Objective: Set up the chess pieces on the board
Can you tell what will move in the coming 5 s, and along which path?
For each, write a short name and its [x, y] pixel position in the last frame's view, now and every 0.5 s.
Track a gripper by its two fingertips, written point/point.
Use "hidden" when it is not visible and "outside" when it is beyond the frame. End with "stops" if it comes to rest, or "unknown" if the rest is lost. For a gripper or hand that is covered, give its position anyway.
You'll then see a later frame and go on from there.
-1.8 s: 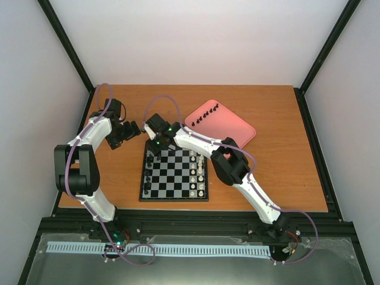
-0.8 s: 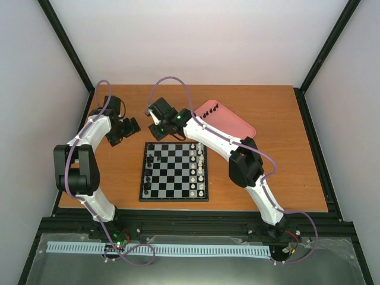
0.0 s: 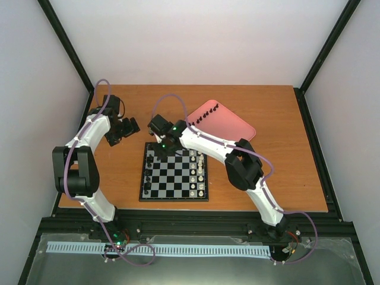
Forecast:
tall black chess piece: [159, 156] hidden hidden hidden hidden hidden hidden [161, 116] [156, 110] [151, 104] [150, 106]
robot's left gripper: [120, 141]/[138, 131] [120, 140]/[138, 130] [120, 140]/[138, 130] [120, 140]/[138, 130] [120, 140]/[138, 130] [119, 140]/[138, 129] [117, 135]/[135, 125] [132, 124]/[144, 112] [144, 112]/[148, 103] [146, 104]/[148, 98] [146, 102]/[148, 97]
robot's right gripper: [159, 154]/[164, 151] [157, 156]/[162, 154] [157, 155]/[161, 153] [158, 151]/[161, 150] [158, 152]/[160, 151] [160, 152]/[160, 152] [164, 147]/[164, 147] [164, 121]/[164, 121] [157, 102]/[157, 102] [153, 103]/[153, 103] [152, 104]/[152, 104]

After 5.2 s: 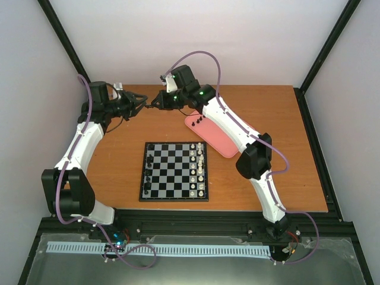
robot's left gripper: [146, 102]/[148, 98] [148, 105]/[150, 98] [143, 104]/[149, 93] [133, 111]/[147, 97] [131, 115]/[146, 102] [134, 118]/[149, 106] stops
robot's right gripper: [152, 104]/[152, 104] [152, 102]/[152, 102] [158, 103]/[168, 103] [188, 97]/[206, 97] [206, 109]/[215, 109] [215, 103]/[220, 105] [214, 102]/[219, 104] [216, 102]/[219, 103] [218, 103]/[219, 103] [218, 102]/[218, 102] [218, 86]/[218, 86]

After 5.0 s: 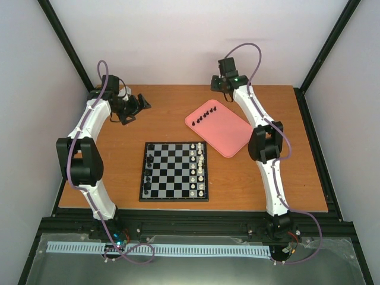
robot's left gripper: [136, 118]/[151, 107] [132, 128]/[147, 116] [125, 136]/[141, 124] [121, 134]/[137, 122] stops
robot's right gripper: [217, 85]/[217, 85] [174, 115]/[174, 115] [163, 133]/[163, 133] [158, 145]/[158, 145] [157, 143]/[157, 143] [157, 144]/[157, 144] [156, 143]/[156, 143] [155, 144]/[157, 143] [155, 144]/[161, 141] [153, 132]/[160, 128] [190, 103]/[196, 103]

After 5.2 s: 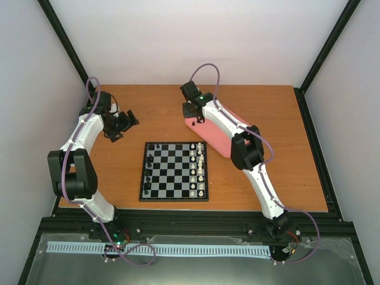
robot's right gripper: [190, 112]/[195, 112] [191, 119]/[195, 119] [192, 124]/[195, 124] [192, 123]/[195, 122] [193, 122]/[193, 122] [194, 122]/[194, 122] [183, 113]/[183, 113] [154, 146]/[154, 146] [155, 150]/[155, 150] [156, 150]/[156, 150] [158, 150]/[158, 150]

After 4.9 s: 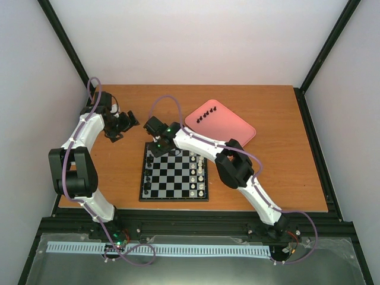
robot's right gripper: [158, 150]/[158, 150] [157, 149]/[157, 149] [155, 149]/[158, 147] [155, 149]/[159, 147] [167, 126]/[174, 123] [198, 113]/[203, 113] [196, 116]/[201, 115] [196, 119]/[200, 118] [197, 119]/[200, 118] [198, 119]/[198, 119] [197, 115]/[197, 115]

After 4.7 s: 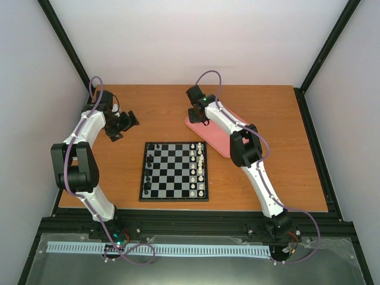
robot's right gripper: [198, 119]/[198, 119] [188, 111]/[188, 111] [156, 154]/[156, 154] [157, 160]/[157, 160] [153, 157]/[153, 157] [155, 158]/[155, 158] [156, 156]/[157, 156] [155, 157]/[158, 156] [154, 153]/[161, 149] [179, 118]/[188, 116] [199, 113]/[206, 112]

